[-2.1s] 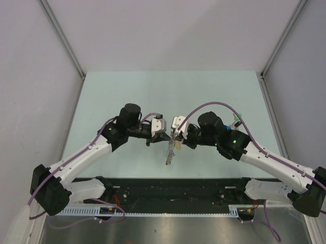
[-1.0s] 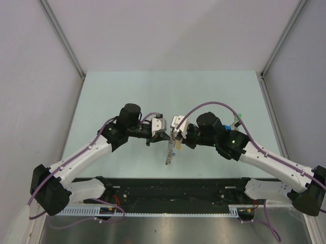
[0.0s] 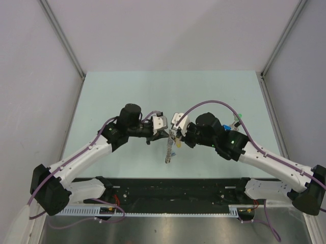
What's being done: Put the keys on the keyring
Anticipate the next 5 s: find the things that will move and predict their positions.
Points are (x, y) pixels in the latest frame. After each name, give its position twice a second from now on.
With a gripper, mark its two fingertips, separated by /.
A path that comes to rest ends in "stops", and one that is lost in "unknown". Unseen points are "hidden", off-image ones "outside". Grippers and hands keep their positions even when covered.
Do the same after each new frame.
metal disc keyring with small rings and attached tags: (169, 147) (153, 129) (145, 132) (144, 132) (144, 134) (145, 135) (147, 137) (146, 142) (140, 146) (142, 147) (145, 146)
key with yellow tag: (178, 141) (186, 136) (183, 145) (186, 148) stops
robot's left gripper: (169, 136)/(169, 136) (148, 119)/(148, 119) (137, 121)/(137, 121) (138, 121)/(138, 121) (139, 121)/(139, 121) (140, 122)/(140, 122) (146, 126)/(146, 126) (147, 133)/(147, 133) (138, 136)/(138, 136) (152, 137)/(152, 137) (155, 133)/(157, 134)
robot's right gripper: (177, 135)/(177, 135) (186, 131)/(186, 131) (187, 139)/(187, 139) (190, 145)/(190, 144) (190, 143)/(190, 143) (188, 143)/(188, 143) (185, 138)/(190, 135) (184, 136)/(189, 132) (185, 139)/(190, 135) (188, 141)/(193, 137) (188, 142)/(193, 138)

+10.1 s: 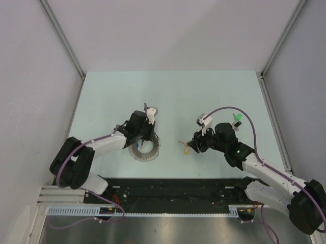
metal disc keyring with small rings and attached tags: (145, 147) (155, 144) (161, 143) (153, 138) (148, 135) (150, 132) (149, 132) (149, 135) (151, 137) (153, 139) (158, 145)
key with yellow tag: (185, 147) (185, 147) (185, 147) (185, 147) (185, 147) (185, 147) (185, 147) (185, 146) (185, 144) (185, 141) (180, 140)
robot's left gripper: (155, 134)/(155, 134) (159, 131)/(159, 131) (159, 135)/(159, 135) (151, 128)/(151, 128) (144, 121)/(144, 121) (144, 121)/(144, 121) (145, 121)/(145, 121) (145, 122)/(145, 122) (145, 122)/(145, 122) (149, 126)/(149, 126) (155, 135)/(155, 135)
robot's right gripper: (188, 143)/(192, 139) (187, 142)/(191, 138) (188, 142)/(193, 138) (188, 147)/(192, 144) (188, 147)/(190, 146) (187, 146)/(190, 145) (187, 145)/(189, 144) (187, 145)/(189, 144) (188, 144)/(188, 144) (189, 140)/(189, 140) (183, 135)/(183, 135)

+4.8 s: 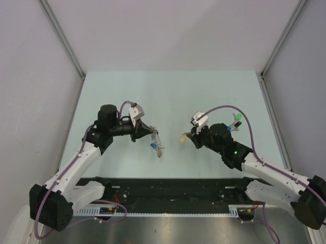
metal disc keyring with small rings and attached tags: (157, 142) (159, 149) (160, 153) stops
key with yellow tag: (184, 137) (174, 143) (168, 147) stops
robot's left gripper: (153, 131)/(153, 131) (158, 142)/(158, 142) (160, 144)/(160, 144) stops
robot's right gripper: (187, 134)/(187, 134) (175, 138)/(175, 138) (169, 143)/(169, 143) (168, 144)/(168, 144) stops

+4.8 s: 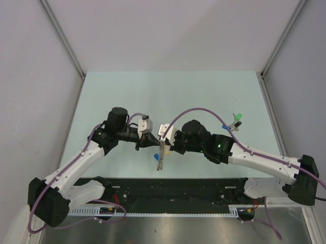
metal disc keyring with small rings and attached tags: (161, 154) (160, 155) (161, 153) (160, 151) (149, 143) (141, 139) stops
key with yellow tag: (167, 148) (165, 146) (165, 145) (167, 145) (176, 147) (171, 154) (171, 156) (171, 159) (171, 159) (171, 159) (172, 155)
robot's left gripper: (161, 144)/(161, 144) (161, 144)/(161, 144) (161, 142)/(161, 142) (160, 141)/(160, 141) (145, 131)/(145, 131) (136, 127)/(136, 127) (136, 127)/(136, 127) (134, 126)/(134, 126) stops
robot's right gripper: (166, 143)/(166, 143) (165, 143)/(165, 143) (164, 143)/(164, 143) (168, 142)/(168, 142) (176, 143)/(176, 143) (175, 149)/(175, 149) (180, 151)/(180, 151) (172, 150)/(178, 147) (173, 153)/(177, 152) (173, 154)/(175, 153) (175, 153)/(175, 153)

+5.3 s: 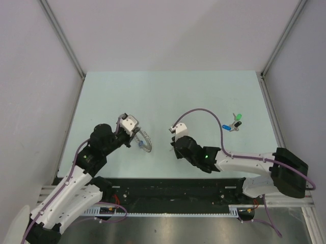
metal disc keyring with small rings and attached tags: (144, 140) (160, 140) (161, 144) (163, 146) (164, 148) (165, 149) stops
key with yellow tag: (173, 148) (179, 135) (175, 140) (172, 140) (168, 140) (168, 140) (168, 141) (167, 142) (167, 144) (168, 144) (171, 143)
robot's left gripper: (139, 129)/(139, 129) (157, 127)/(157, 127) (162, 134)/(162, 134) (164, 137)/(164, 137) (164, 138)/(164, 138) (164, 138)/(164, 138) (165, 138)/(165, 138) stops
robot's right gripper: (175, 145)/(175, 145) (181, 132)/(181, 132) (176, 136)/(176, 136) (170, 139)/(170, 139) (168, 138)/(168, 138) (169, 137)/(169, 137) (168, 137)/(168, 137) (168, 139)/(168, 139) (166, 140)/(166, 140) (169, 141)/(169, 141) (171, 140)/(171, 140)

